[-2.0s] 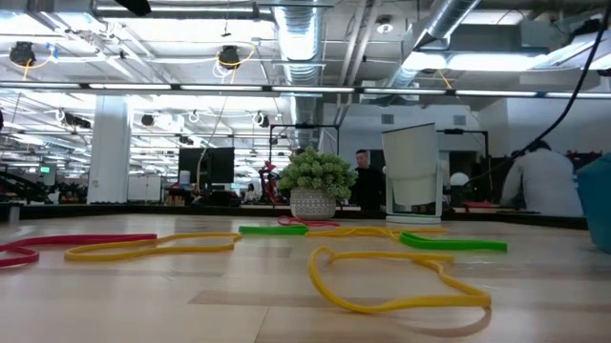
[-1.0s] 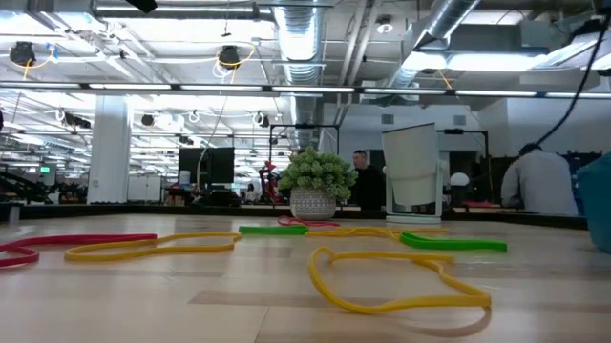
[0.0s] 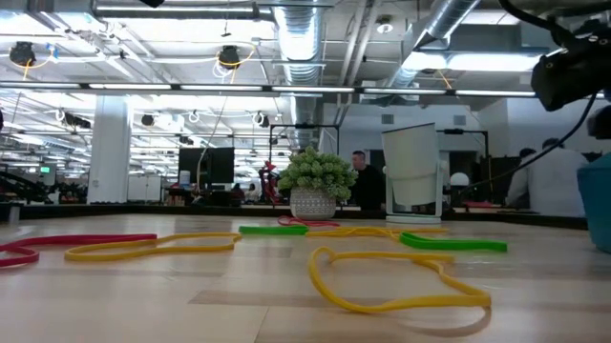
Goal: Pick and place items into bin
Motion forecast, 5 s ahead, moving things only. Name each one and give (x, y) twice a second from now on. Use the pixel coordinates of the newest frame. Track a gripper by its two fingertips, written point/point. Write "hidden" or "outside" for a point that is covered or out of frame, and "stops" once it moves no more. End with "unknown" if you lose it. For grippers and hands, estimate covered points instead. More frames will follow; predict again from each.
robot's left gripper: (157, 7)/(161, 5) (155, 8)/(160, 6) (152, 11)/(156, 9) (146, 53)/(148, 51) (137, 101)/(135, 92) (127, 160)/(123, 145) (131, 236)/(123, 233) (111, 240)/(98, 245) (102, 261)/(98, 264) (121, 250)/(121, 250) (102, 253)/(102, 253)
robot's right gripper: outside outside outside (464, 48)/(461, 57) (418, 63)/(417, 69) (360, 127)/(361, 131) (353, 126)/(354, 130) (352, 126)/(353, 130) (353, 119)/(353, 124) (365, 111)/(363, 117) (369, 109)/(366, 114)

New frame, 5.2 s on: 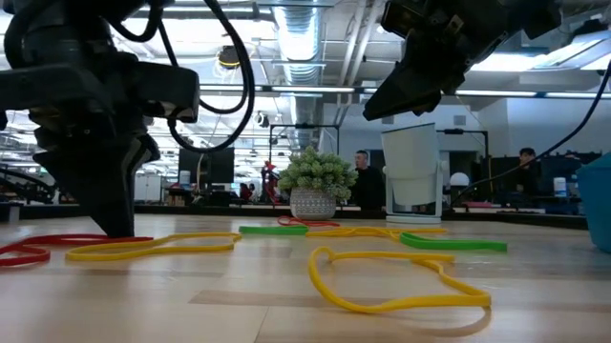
robot's left gripper: (116, 248)/(116, 248) (135, 244)/(133, 245) (118, 237)/(106, 241) (67, 216)/(53, 222) (54, 244)/(37, 256) (47, 251)/(36, 258) (73, 231)/(73, 231) (223, 63)/(223, 63) outside outside outside
robot's right gripper: (369, 109)/(366, 114) (375, 118)/(372, 123) (370, 125)/(369, 129) (367, 128)/(366, 132) (366, 127)/(365, 131) (376, 143)/(375, 147) (378, 179)/(377, 181) (407, 85)/(405, 93) (550, 68)/(547, 76) (576, 85)/(576, 90) (575, 84)/(575, 90)

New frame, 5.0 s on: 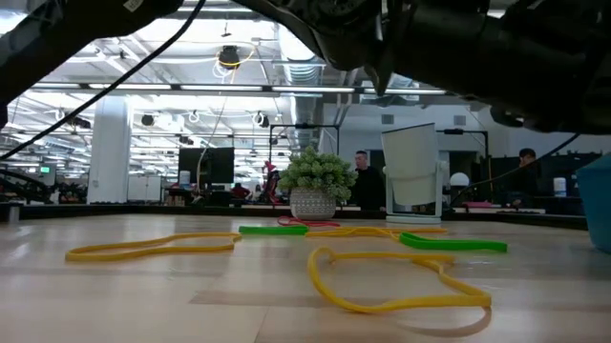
red rubber band: (306, 223) (306, 223) (306, 223) (306, 223) (306, 223) (306, 223) (306, 223) (306, 223) (306, 223) (306, 222) (310, 204)
robot's left gripper: outside outside outside (368, 63)/(365, 60) (228, 14)/(228, 14) (167, 101)/(169, 100) (146, 147)/(148, 147) stops
robot's right gripper: (575, 84)/(575, 90) (575, 84)/(576, 89) (575, 84)/(576, 89) (549, 79)/(551, 84) (506, 54)/(508, 60) (376, 114)/(378, 116) (309, 195)/(312, 196) (288, 198)/(292, 199) (301, 212)/(304, 212) (296, 228)/(299, 227) (304, 213)/(304, 213)

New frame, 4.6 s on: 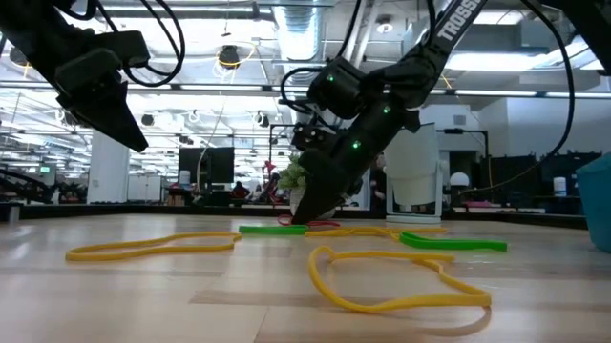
red rubber band: (306, 222) (310, 199) (465, 87) (591, 134) (599, 158) (598, 162) hidden hidden hidden hidden hidden
robot's left gripper: (144, 149)/(146, 148) (145, 149)/(147, 147) (144, 149)/(147, 147) (144, 149)/(148, 147) (145, 149)/(148, 147) (147, 147)/(150, 146) (147, 147)/(150, 146) (150, 146)/(153, 143) (184, 213)/(188, 211) (208, 234)/(212, 236) (192, 239)/(193, 237)
robot's right gripper: (297, 227)/(299, 226) (306, 182)/(306, 182) (461, 47)/(461, 47) outside outside outside outside (586, 149)/(578, 151) (437, 38)/(443, 43) (424, 66)/(430, 68) (423, 73)/(430, 75)

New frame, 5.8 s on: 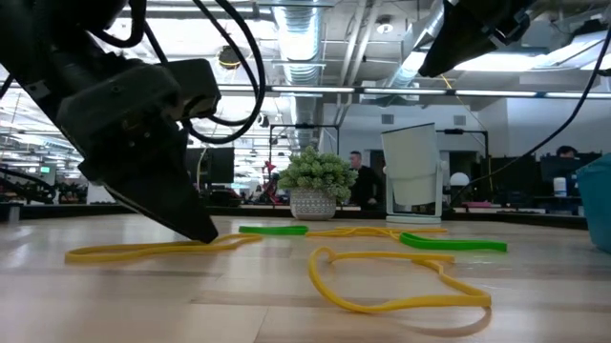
yellow rubber band: (162, 248) (164, 247) (204, 204) (265, 160) (257, 151) (270, 159) (267, 155) (281, 160) (290, 140) (404, 92) (576, 82)
robot's left gripper: (190, 267)/(194, 271) (193, 265)/(194, 265) (230, 140)/(230, 140) (269, 79)/(269, 79) (270, 76)/(270, 76) (266, 79)/(266, 79) (268, 78)/(268, 78) (269, 80)/(269, 80) (273, 55)/(274, 55) (235, 32)/(236, 32) (222, 37)/(224, 37)
robot's right gripper: (422, 73)/(429, 74) (422, 73)/(429, 74) (422, 72)/(429, 74) (364, 58)/(367, 66) (284, 92)/(289, 100) (308, 73)/(311, 82) (277, 84)/(281, 94) (277, 87)/(280, 95) (281, 90)/(282, 91) (399, 11)/(399, 12) (598, 6)/(598, 6)

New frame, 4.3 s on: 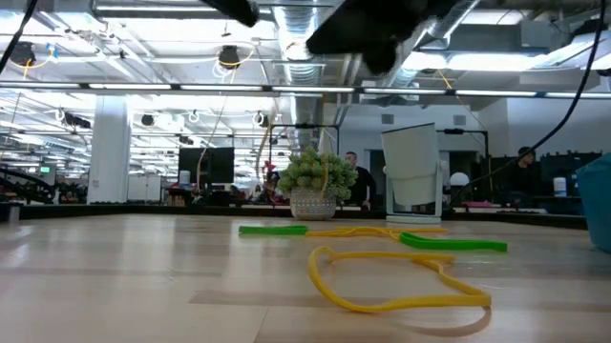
yellow rubber band: (295, 129) (568, 38) (587, 148) (590, 156) hidden hidden hidden hidden hidden hidden hidden
robot's left gripper: (257, 26)/(258, 25) (222, 38)/(223, 39) (223, 37)/(224, 37) (223, 37)/(224, 37) (223, 37)/(224, 37) (223, 37)/(224, 38) (221, 39)/(223, 40) (220, 41)/(221, 42) stops
robot's right gripper: (310, 48)/(310, 48) outside outside outside outside outside outside outside outside outside/(607, 135) (424, 136)/(426, 135)

